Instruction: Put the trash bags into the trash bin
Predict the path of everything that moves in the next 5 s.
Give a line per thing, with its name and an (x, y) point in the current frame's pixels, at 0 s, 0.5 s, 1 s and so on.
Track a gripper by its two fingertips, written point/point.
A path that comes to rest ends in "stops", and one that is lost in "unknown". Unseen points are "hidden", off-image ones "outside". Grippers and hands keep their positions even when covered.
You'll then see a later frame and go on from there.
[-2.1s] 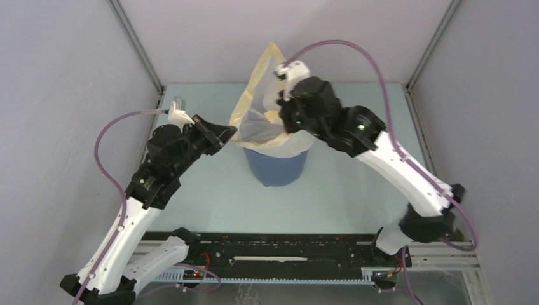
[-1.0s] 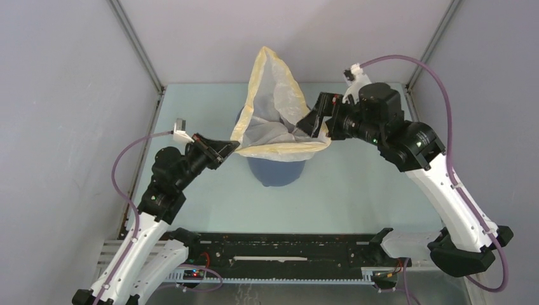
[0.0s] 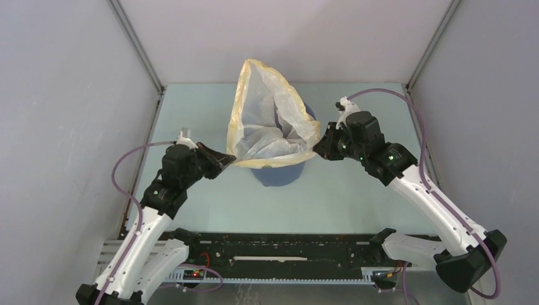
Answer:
robot's left gripper: (234, 157)/(234, 157) (226, 159)/(237, 152) (207, 144)/(225, 138) (225, 116)/(238, 107) (229, 110)/(230, 110) (228, 112)/(228, 112) (231, 116)/(231, 116) (235, 116)/(235, 116) (222, 107)/(222, 106) (224, 97)/(224, 97) (225, 94)/(225, 94)
robot's right gripper: (316, 148)/(316, 148) (317, 143)/(329, 143) (319, 145)/(338, 141) (298, 109)/(309, 107) (300, 101)/(300, 101) (311, 101)/(311, 101) (311, 100)/(311, 100) (308, 112)/(308, 112) (315, 98)/(315, 98) (311, 75)/(318, 78) (296, 71)/(302, 76)

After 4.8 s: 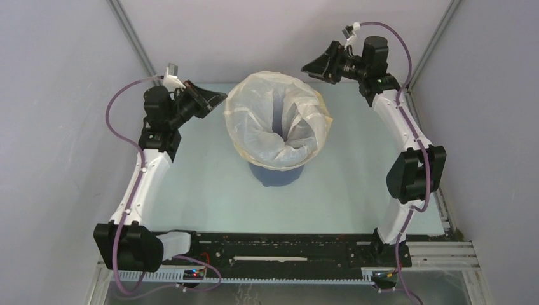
translucent trash bag with yellow rim: (277, 120) (275, 126) (276, 128) (277, 131) (275, 138) (275, 142) (275, 142) (276, 142) (277, 142) (279, 142) (275, 145)
blue trash bin: (276, 142) (276, 142) (276, 142) (275, 144) (273, 149) stops
robot's left gripper: (225, 94)/(225, 94) (226, 94)/(226, 94) (224, 109)/(233, 99) (226, 114)/(234, 104) (252, 93)/(260, 83) (222, 89)/(238, 79) (227, 144)/(242, 135) (232, 145)/(242, 140) (232, 148)/(241, 143) (233, 147)/(240, 144) (220, 147)/(235, 140)
robot's right gripper: (301, 69)/(308, 74) (283, 79)/(289, 82) (285, 85)/(293, 86) (288, 96)/(295, 97) (286, 107)/(294, 117) (306, 96)/(317, 97) (286, 109)/(297, 105) (288, 110)/(298, 106) (296, 103)/(296, 103) (316, 104)/(316, 104) (305, 121)/(305, 121)

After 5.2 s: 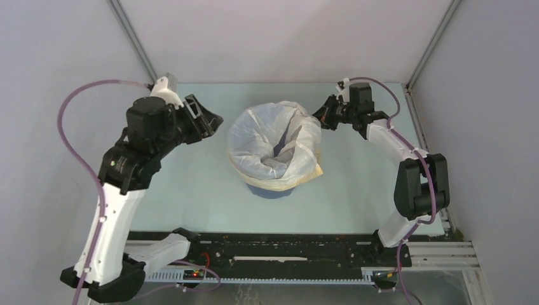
translucent trash bag with yellow rim: (275, 146) (275, 146) (275, 144) (275, 141) (275, 139) (275, 137) stops
robot's left gripper: (209, 123)/(223, 118) (282, 141)/(286, 142) (269, 155)/(271, 155) (267, 164)/(269, 164) (272, 163)/(275, 164) (275, 166)/(278, 166) (272, 167)/(278, 168) (268, 148)/(287, 149) (257, 131)/(277, 131) (199, 130)/(213, 118) (224, 158)/(226, 148)
robot's right gripper: (305, 122)/(305, 122) (307, 120)/(307, 120) (307, 122)/(307, 122) (307, 125)/(308, 125) (330, 122)/(340, 130) (316, 138)/(319, 148) (311, 133)/(312, 138) stops

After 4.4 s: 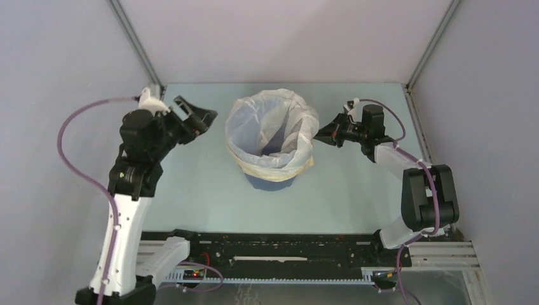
robot's left gripper: (201, 123)/(217, 112) (223, 160)/(226, 151) (222, 156)/(223, 142) (215, 167)/(217, 149) (224, 146)/(224, 138) (228, 141)/(228, 139) (225, 159)/(226, 145) (229, 158)/(231, 146) (232, 155)/(233, 147) (233, 157)/(233, 157) (233, 164)/(233, 164)

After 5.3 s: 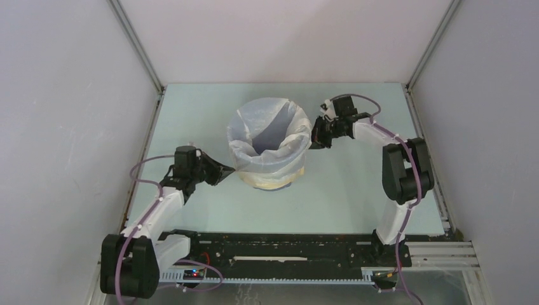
translucent trash bag with yellow rim: (269, 143) (269, 143) (276, 142) (283, 141) (284, 141) (285, 141) (288, 143) (291, 145) (296, 147) stops
blue trash bin: (269, 144) (269, 144) (277, 143) (284, 142) (284, 142) (285, 142) (288, 144) (291, 146) (296, 148) stops
robot's left gripper: (233, 169)/(233, 169) (233, 168)/(233, 168) (253, 173)/(253, 173) (242, 172)/(250, 164) (228, 156)/(236, 141) (241, 138)/(244, 124) (255, 137)/(256, 135) (258, 147)/(259, 145) (266, 157)/(267, 155) (261, 162)/(265, 156) (249, 167)/(259, 157)
robot's right gripper: (302, 147)/(302, 147) (316, 139)/(322, 144) (308, 118)/(324, 118) (295, 140)/(310, 136) (329, 138)/(342, 141) (320, 169)/(326, 176) (312, 161)/(314, 165) (319, 159)/(326, 165) (328, 113)/(344, 114) (289, 145)/(295, 143) (291, 161)/(294, 160)

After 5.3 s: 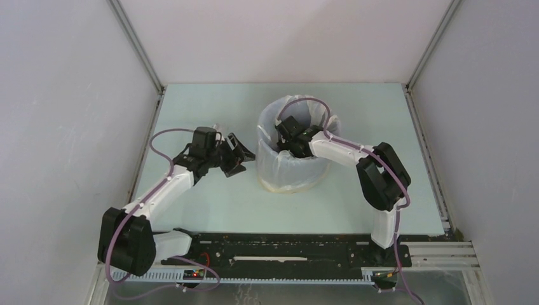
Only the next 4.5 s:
robot's left gripper: (246, 168)/(256, 157) (247, 163)/(258, 153) (247, 161)/(257, 151) (246, 162)/(257, 151) (244, 165)/(256, 155) (246, 165)/(257, 155) (246, 165)/(257, 155) (245, 164)/(256, 153) (234, 162)/(246, 150) (237, 164)/(249, 153)
robot's right gripper: (287, 168)/(290, 167) (288, 160)/(299, 158) (285, 172)/(299, 168) (283, 164)/(299, 160) (283, 158)/(300, 154) (287, 134)/(301, 130) (299, 144)/(312, 140) (287, 166)/(304, 161) (285, 172)/(302, 167) (282, 173)/(299, 168)

